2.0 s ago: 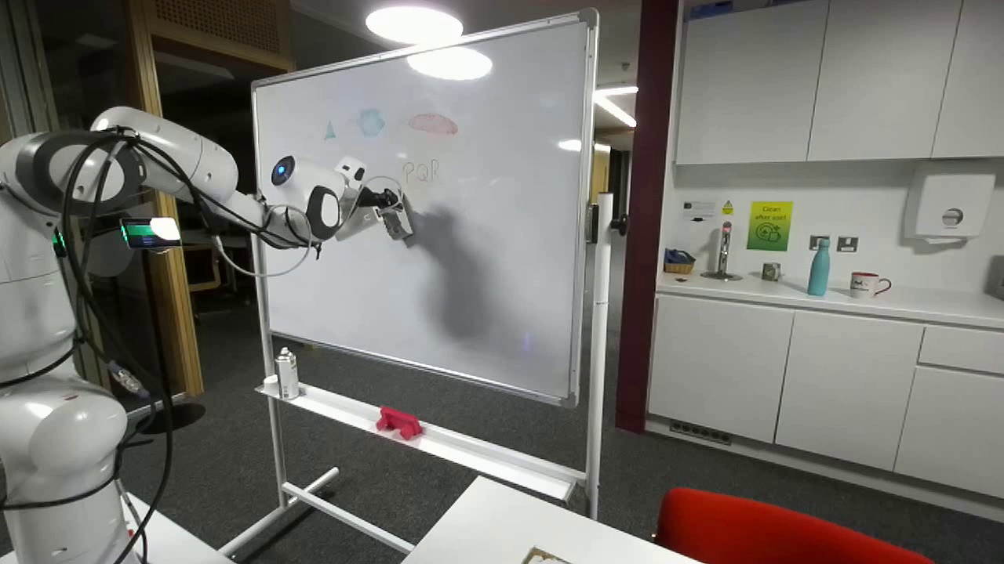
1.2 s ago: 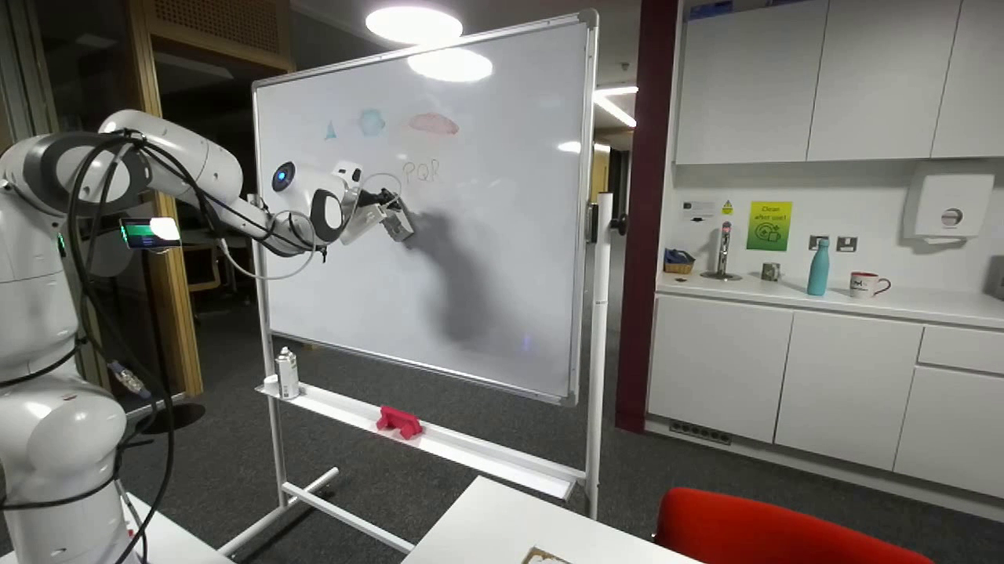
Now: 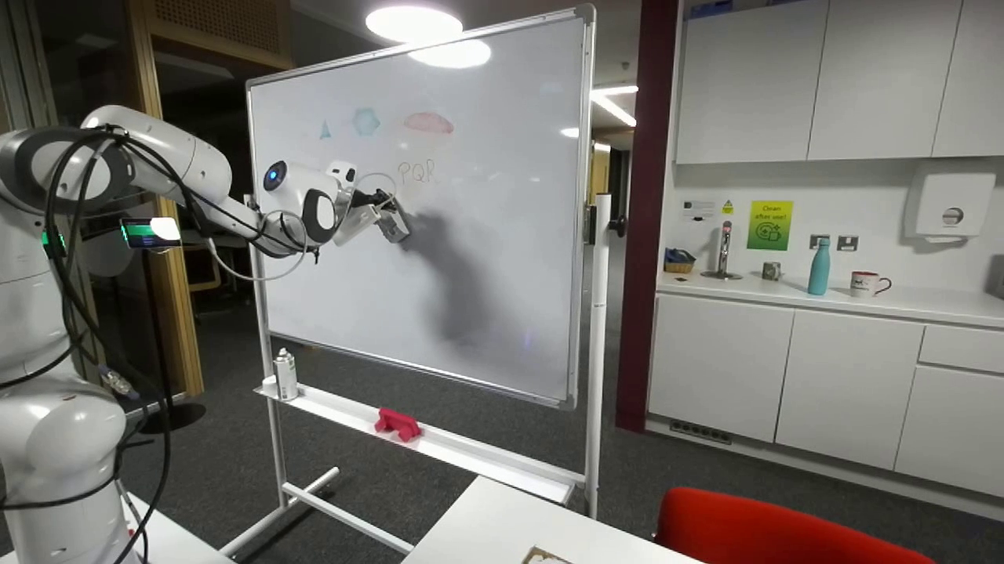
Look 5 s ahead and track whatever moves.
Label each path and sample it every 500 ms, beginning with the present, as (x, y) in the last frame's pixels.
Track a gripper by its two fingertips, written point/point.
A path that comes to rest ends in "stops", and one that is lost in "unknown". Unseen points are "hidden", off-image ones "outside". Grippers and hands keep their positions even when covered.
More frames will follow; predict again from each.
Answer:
grey whiteboard eraser: (392, 221) (385, 226) (375, 233) (369, 238) (367, 240) (367, 241) (362, 250) (355, 262) (344, 277) (329, 294) (322, 304)
gripper: (394, 210)/(381, 221) (388, 215)/(374, 226) (375, 222)/(362, 233) (366, 229)/(354, 242) (367, 230)/(354, 242) (367, 231)/(354, 242) (369, 234)/(356, 245) (361, 252)/(347, 263) (353, 270)/(338, 281) (340, 294)/(323, 302) (332, 296)/(314, 298)

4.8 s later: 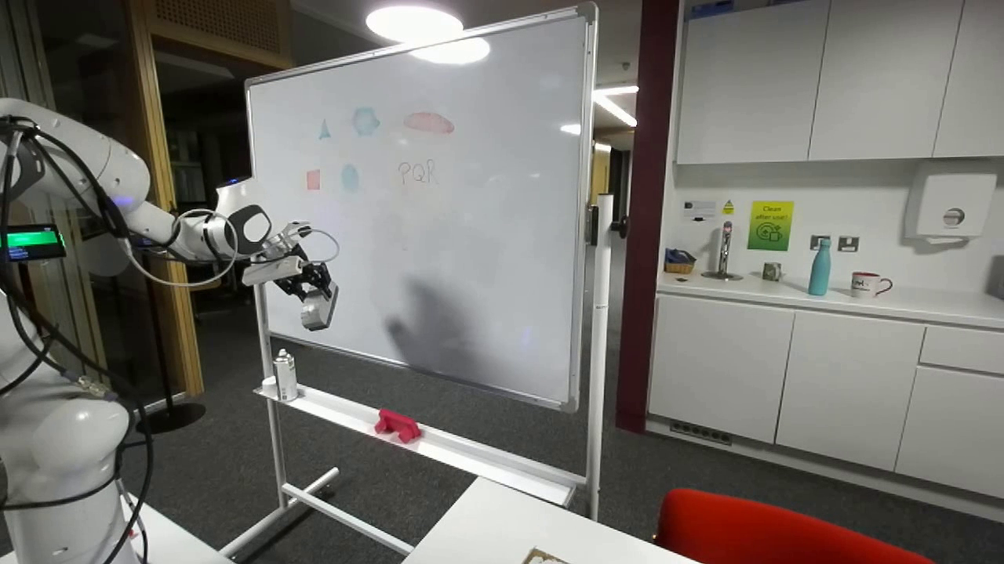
grey whiteboard eraser: (320, 304) (326, 304) (333, 304) (370, 319) (394, 328) (398, 333) (407, 365) (417, 397) (424, 422) (460, 444) (480, 447)
gripper: (330, 298)/(312, 302) (333, 295)/(316, 296) (343, 299)/(328, 297) (380, 313)/(369, 305) (402, 335)/(395, 321) (401, 336)/(395, 321) (411, 374)/(408, 359) (422, 404)/(420, 388) (427, 430)/(425, 411) (469, 451)/(463, 435) (486, 448)/(476, 435)

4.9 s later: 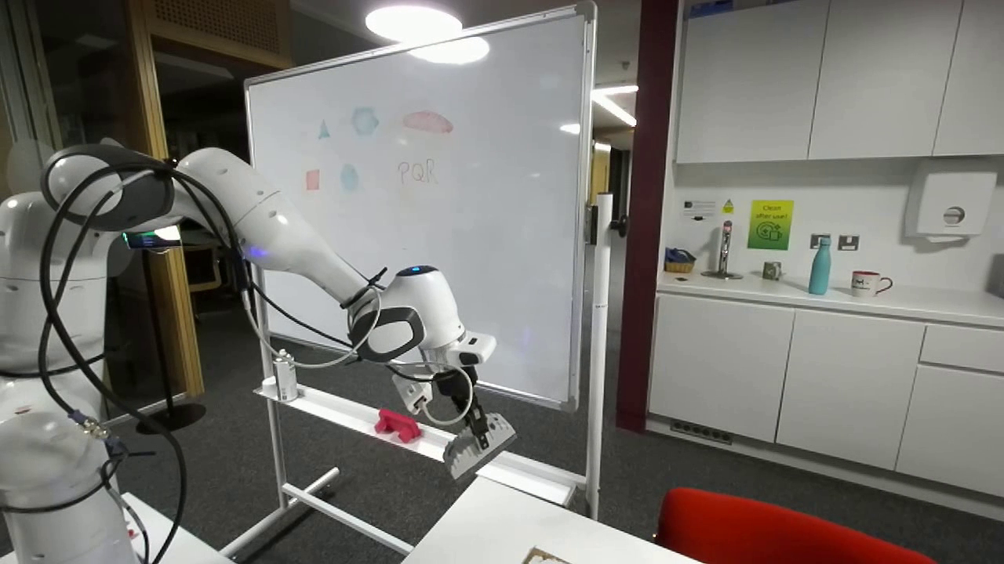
grey whiteboard eraser: (480, 447) (478, 447) (475, 447) (468, 457) (464, 485) (463, 502) (454, 504) (451, 508) (457, 516) (466, 526) (467, 529)
gripper: (486, 447)/(476, 435) (486, 449)/(475, 437) (492, 448)/(475, 440) (478, 446)/(458, 439) (482, 480)/(459, 472) (476, 499)/(452, 492) (466, 496)/(442, 488) (461, 505)/(438, 495) (470, 511)/(447, 502) (482, 522)/(459, 514) (487, 524)/(456, 514)

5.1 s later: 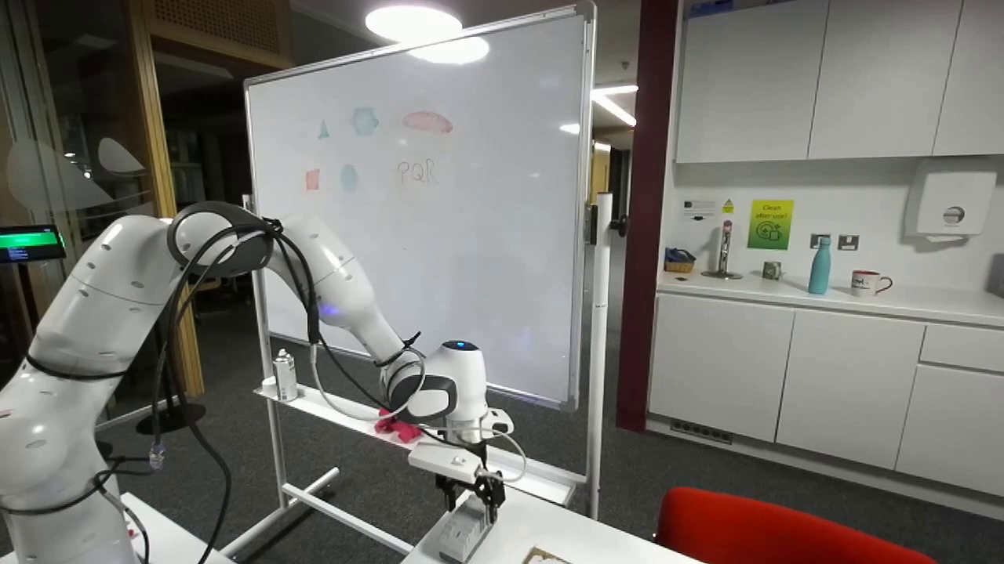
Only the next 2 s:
gripper: (491, 523)/(455, 511) (502, 507)/(465, 498) (494, 466)/(459, 461) (472, 429)/(439, 425) (446, 413)/(417, 411)

